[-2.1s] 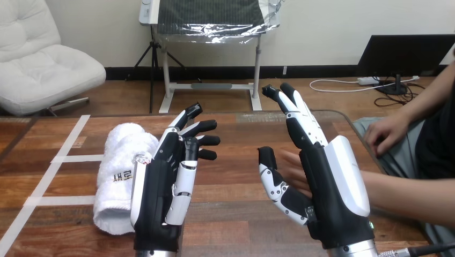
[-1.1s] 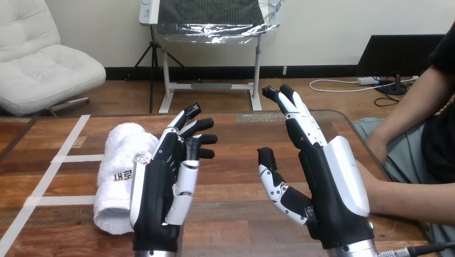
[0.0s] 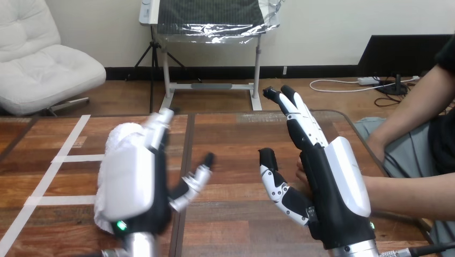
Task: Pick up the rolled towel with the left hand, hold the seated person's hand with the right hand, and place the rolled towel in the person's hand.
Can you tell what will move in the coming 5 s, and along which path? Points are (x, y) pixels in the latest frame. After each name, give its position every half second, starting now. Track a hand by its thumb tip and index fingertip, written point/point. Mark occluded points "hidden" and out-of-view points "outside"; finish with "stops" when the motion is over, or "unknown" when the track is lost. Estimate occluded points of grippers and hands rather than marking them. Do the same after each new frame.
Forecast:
left robot hand: (211, 155)/(175, 109) (184, 126)/(132, 78) (175, 108)/(120, 57) (170, 103)/(113, 54) (171, 113)/(112, 73) (175, 131)/(118, 100) (177, 144)/(121, 118) (180, 152)/(122, 128) (179, 157)/(120, 133) (177, 161)/(119, 137) (175, 165)/(118, 141)

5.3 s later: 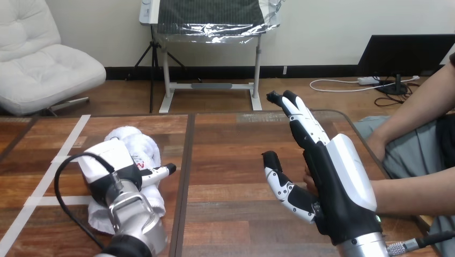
rolled white towel: (128, 180) (126, 181) (126, 182) (127, 182) (129, 182) (132, 183) (147, 183) (169, 184) (187, 182) (193, 173) (188, 158)
left robot hand: (173, 167)/(118, 143) (160, 167)/(117, 146) (148, 170)/(119, 149) (148, 173)/(125, 149) (152, 173)/(129, 146) (157, 174)/(133, 143) (170, 172)/(143, 143) (188, 167)/(158, 149) (197, 159)/(171, 148) (189, 147)/(175, 139) (178, 134)/(172, 123)
right robot hand: (268, 153)/(268, 96) (269, 153)/(268, 97) (269, 154)/(268, 99) (268, 155)/(266, 102) (269, 156)/(266, 103) (269, 157)/(266, 104) (271, 162)/(266, 110) (271, 165)/(267, 114) (272, 165)/(266, 115) (271, 163)/(266, 112) (270, 159)/(265, 107)

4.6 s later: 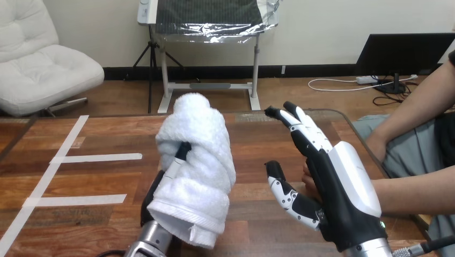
rolled white towel: (193, 170) (187, 155) (186, 145) (190, 146) (196, 148) (206, 146) (214, 144) (222, 142) stops
left robot hand: (187, 144)/(175, 136) (176, 132)/(171, 120) (175, 123)/(169, 110) (181, 123)/(173, 110) (189, 126)/(180, 111) (200, 129)/(190, 110) (210, 129)/(197, 108) (221, 130)/(205, 106) stops
right robot hand: (271, 163)/(266, 111) (269, 158)/(265, 107) (272, 151)/(268, 99) (281, 155)/(284, 101) (295, 166)/(305, 106) (316, 176)/(326, 112) (338, 191)/(340, 127) (360, 206)/(353, 143) (375, 219)/(365, 158) (383, 228)/(372, 170) (388, 233)/(375, 175)

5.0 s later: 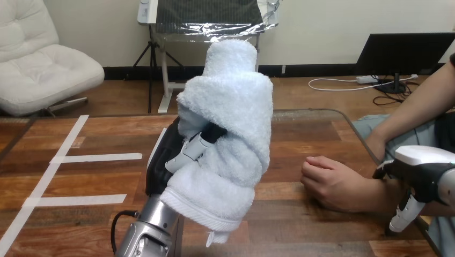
rolled white towel: (222, 141) (221, 141) (220, 140) (219, 140) (218, 140) (214, 140) (212, 143) (214, 154) (218, 171) (223, 182) (235, 178)
left robot hand: (222, 128)/(205, 105) (221, 128)/(205, 105) (220, 128)/(203, 104) (219, 128)/(203, 104) (218, 128)/(201, 104) (214, 128)/(198, 105) (214, 130)/(196, 109) (219, 138)/(199, 122) (225, 151)/(203, 136) (232, 160)/(209, 146) (245, 155)/(221, 142)
right robot hand: (388, 233)/(375, 175) (392, 235)/(378, 175) (392, 236)/(378, 177) (394, 236)/(379, 177) (393, 233)/(380, 177) (388, 229)/(379, 177) (384, 227)/(379, 175) (383, 225)/(379, 173) (381, 223)/(378, 171) (378, 219)/(376, 166) (371, 211)/(371, 157)
human hand on the left: (307, 158)/(302, 168) (307, 158)/(302, 168) (307, 158)/(303, 168) (307, 158)/(303, 168) (307, 159)/(302, 169) (305, 160)/(301, 170) (305, 164)/(301, 173) (304, 164)/(297, 172) (302, 159)/(288, 167) (299, 150)/(278, 155) (288, 144)/(270, 136)

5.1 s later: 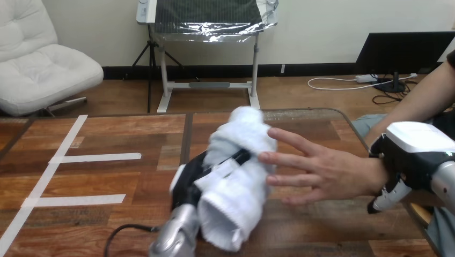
rolled white towel: (237, 177) (257, 163) (257, 158) (257, 153) (257, 151) (258, 151) (258, 152) (260, 151) (264, 148) (272, 144) (278, 141)
left robot hand: (248, 153)/(224, 141) (265, 138)/(243, 128) (265, 135)/(243, 124) (265, 131)/(242, 119) (265, 129)/(242, 117) (265, 128)/(242, 118) (265, 128)/(242, 118) (267, 126)/(244, 116) (270, 123)/(247, 114) (274, 121)/(251, 110) (276, 118)/(255, 106)
right robot hand: (370, 209)/(370, 155) (363, 204)/(365, 148) (360, 200)/(363, 144) (357, 197)/(360, 140) (356, 195)/(359, 139) (357, 195)/(360, 139) (357, 195)/(360, 139) (358, 195)/(361, 139) (361, 195)/(363, 138) (363, 194)/(363, 134) (362, 192)/(360, 127)
human hand on the left: (286, 143)/(269, 132) (283, 133)/(262, 119) (281, 130)/(259, 115) (280, 126)/(257, 110) (280, 124)/(256, 108) (280, 124)/(257, 108) (281, 124)/(258, 107) (282, 124)/(260, 106) (287, 120)/(265, 102) (294, 115)/(274, 97) (300, 112)/(281, 94)

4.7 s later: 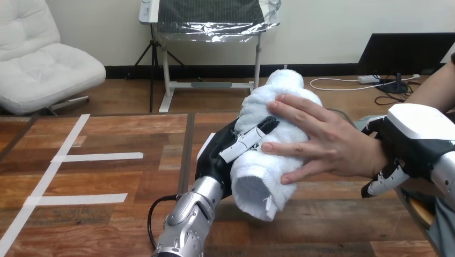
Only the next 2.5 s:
rolled white towel: (274, 143) (280, 139) (284, 135) (288, 130) (285, 125) (281, 126)
left robot hand: (276, 120)/(252, 109) (276, 116)/(256, 105) (279, 115)/(259, 104) (282, 114)/(261, 102) (277, 111)/(253, 88) (263, 111)/(242, 81)
right robot hand: (363, 193)/(363, 132) (362, 192)/(359, 124) (356, 191)/(356, 117) (351, 190)/(353, 111) (343, 186)/(347, 104) (333, 185)/(338, 101)
human hand on the left: (296, 114)/(277, 97) (302, 110)/(284, 93) (306, 108)/(288, 91) (309, 105)/(290, 88) (306, 101)/(288, 85) (303, 102)/(284, 87)

